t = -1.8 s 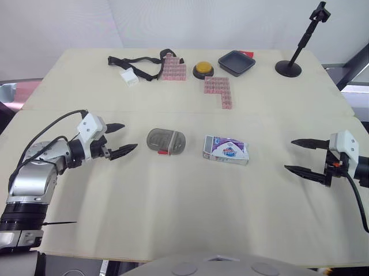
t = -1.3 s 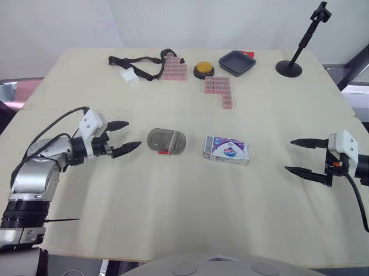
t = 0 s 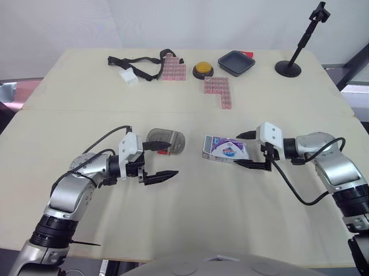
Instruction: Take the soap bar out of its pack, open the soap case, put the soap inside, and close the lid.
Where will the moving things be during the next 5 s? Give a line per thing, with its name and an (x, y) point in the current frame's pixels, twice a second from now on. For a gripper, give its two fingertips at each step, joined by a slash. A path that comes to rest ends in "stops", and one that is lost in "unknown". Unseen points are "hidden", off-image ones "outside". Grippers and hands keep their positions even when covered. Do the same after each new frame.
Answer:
purple and white soap pack: (226, 150) (226, 149) (226, 148) (244, 152) (257, 156) (266, 156) (283, 144) (304, 129) (311, 121) (311, 123) (312, 125)
pink soap bar: hidden hidden (215, 148) (230, 152) (241, 155) (245, 156) stops
left gripper: (172, 144)/(179, 171) (173, 144)/(180, 171) (172, 144)/(181, 170) (172, 146)/(181, 172) (173, 147)/(181, 174) (174, 148)/(182, 175) (174, 148)/(182, 176) (175, 148)/(182, 176) (177, 146)/(184, 174) (179, 144)/(187, 172) (177, 139)/(184, 168)
right gripper: (236, 137)/(234, 162) (236, 141)/(233, 160) (238, 145)/(235, 157) (257, 146)/(256, 160) (270, 149)/(270, 164) (280, 148)/(281, 163) (297, 139)/(294, 153) (317, 129)/(309, 140) (321, 122)/(309, 132) (317, 121)/(305, 131) (310, 129)/(299, 143)

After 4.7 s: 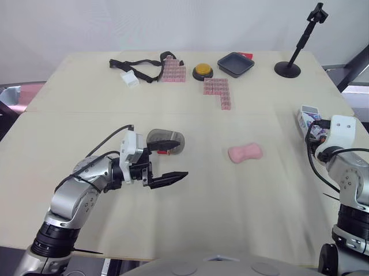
purple and white soap pack: (313, 125) (312, 126) (312, 127) (311, 127) (312, 128) (313, 128) (313, 129) (313, 129) (314, 130) (319, 132) (321, 133)
pink soap bar: (246, 153) (246, 153) (246, 153) (246, 153) (246, 153) (246, 153) (247, 153) (248, 154) (249, 154) (253, 156) (254, 157)
translucent grey soap case body: (161, 141) (161, 141) (161, 141) (161, 141) (162, 142) (163, 144) (170, 145) (179, 144) (189, 144) (204, 150) (206, 150)
translucent grey soap case lid: (178, 143) (178, 143) (178, 143) (178, 143) (179, 143) (181, 144) (188, 144) (199, 144) (211, 143) (226, 149) (229, 149)
ribbed grey soap tray: (165, 143) (165, 143) (165, 143) (165, 143) (166, 144) (167, 145) (175, 146) (185, 145) (195, 145) (210, 151) (213, 151)
left gripper: (180, 143)/(189, 172) (174, 135)/(180, 163) (168, 127)/(172, 154) (164, 125)/(164, 150) (163, 128)/(161, 151) (164, 131)/(162, 156) (171, 132)/(169, 158) (181, 131)/(179, 158) (191, 130)/(190, 158) (205, 135)/(205, 164) (208, 134)/(208, 164)
right gripper: (318, 122)/(306, 132) (303, 135)/(293, 152) (287, 148)/(281, 172) (280, 155)/(275, 183) (279, 159)/(274, 187) (278, 161)/(274, 189) (272, 157)/(267, 182) (263, 151)/(257, 171) (253, 145)/(247, 160) (234, 145)/(227, 150) (227, 148)/(221, 150)

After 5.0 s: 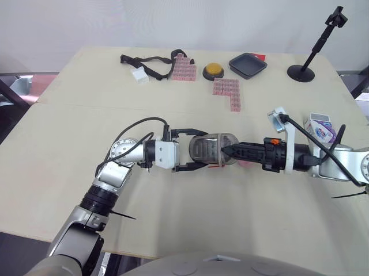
translucent grey soap case body: (206, 150) (206, 150) (207, 151) (204, 152) (204, 153) (203, 154) (202, 154) (199, 152) (190, 151) (193, 149) (197, 152)
translucent grey soap case lid: (229, 149) (229, 150) (233, 152) (254, 151) (289, 147) (293, 149) (290, 151) (290, 152) (284, 148) stops
ribbed grey soap tray: (213, 151) (213, 151) (213, 152) (210, 152) (209, 153) (208, 154) (207, 155) (203, 152) (194, 151) (196, 151) (201, 153)
left gripper: (208, 134)/(208, 164) (208, 135)/(208, 164) (209, 135)/(209, 165) (205, 136)/(205, 167) (204, 138)/(204, 168) (204, 139)/(204, 169) (203, 140)/(203, 169) (200, 138)/(199, 167) (191, 138)/(190, 164) (193, 136)/(191, 161) (198, 139)/(194, 163)
right gripper: (227, 148)/(221, 150) (226, 149)/(221, 148) (230, 150)/(227, 150) (248, 150)/(244, 148) (282, 146)/(279, 144) (287, 147)/(283, 146) (283, 145)/(277, 145) (280, 132)/(268, 145) (269, 160)/(264, 188) (264, 168)/(259, 198) (261, 170)/(256, 201)

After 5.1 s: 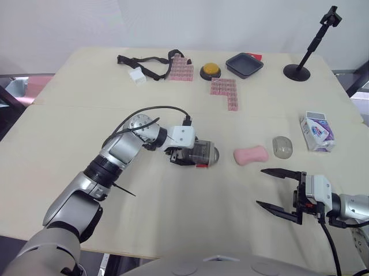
translucent grey soap case body: (198, 152) (198, 152) (197, 151) (195, 148) (179, 148) (176, 150) (175, 151) (175, 151) (173, 151) stops
ribbed grey soap tray: (202, 154) (201, 154) (207, 153) (217, 152) (216, 152) (216, 152) (216, 152) (215, 152) (214, 152) stops
left gripper: (198, 140)/(195, 164) (197, 140)/(194, 163) (196, 138)/(193, 161) (195, 136)/(192, 159) (180, 136)/(176, 160) (178, 136)/(175, 161) (177, 137)/(173, 162) (177, 129)/(174, 157) (167, 134)/(168, 164) (151, 152)/(156, 181) (154, 151)/(159, 182)
right gripper: (261, 171)/(256, 201) (260, 171)/(255, 201) (260, 171)/(255, 201) (259, 171)/(254, 201) (259, 170)/(255, 200) (261, 170)/(256, 199) (261, 171)/(257, 200) (264, 167)/(260, 198) (260, 155)/(259, 185) (251, 139)/(254, 166) (243, 139)/(247, 165)

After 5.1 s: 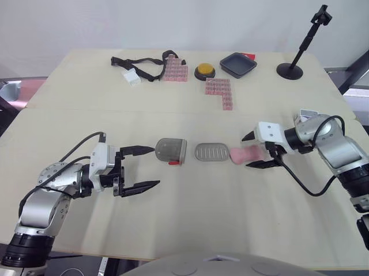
pink soap bar: (247, 154) (247, 153) (246, 152) (239, 151) (221, 149) (211, 149) (213, 152) (215, 154) stops
left gripper: (155, 150)/(160, 181) (156, 152)/(161, 184) (157, 154)/(163, 187) (157, 155)/(163, 188) (156, 153)/(162, 185) (155, 151)/(162, 183) (156, 150)/(162, 182) (157, 149)/(162, 180) (158, 139)/(159, 168) (164, 134)/(160, 161) (170, 136)/(165, 161)
right gripper: (241, 140)/(245, 166) (241, 142)/(244, 163) (240, 143)/(242, 161) (233, 144)/(234, 159) (217, 142)/(217, 157) (209, 140)/(208, 157) (215, 139)/(213, 160) (221, 137)/(218, 163) (248, 159)/(244, 188) (264, 173)/(259, 203) (264, 171)/(258, 200)

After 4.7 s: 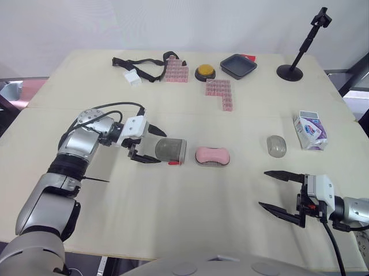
translucent grey soap case body: (171, 151) (172, 151) (173, 150) (173, 148) (171, 150) (173, 153) (174, 155) (174, 155) (175, 155) (182, 151) (188, 149)
left gripper: (167, 136)/(161, 162) (171, 136)/(168, 161) (173, 136)/(170, 161) (173, 135)/(170, 159) (171, 136)/(168, 160) (172, 139)/(169, 164) (173, 141)/(170, 166) (173, 142)/(171, 167) (173, 141)/(171, 166) (180, 138)/(179, 163) (186, 136)/(187, 161)
right gripper: (264, 172)/(258, 202) (264, 170)/(257, 199) (265, 170)/(259, 199) (266, 171)/(260, 201) (250, 152)/(248, 183) (219, 142)/(217, 170) (213, 145)/(210, 170) (213, 147)/(211, 172) (216, 146)/(213, 166) (217, 145)/(216, 165) (216, 143)/(215, 163)

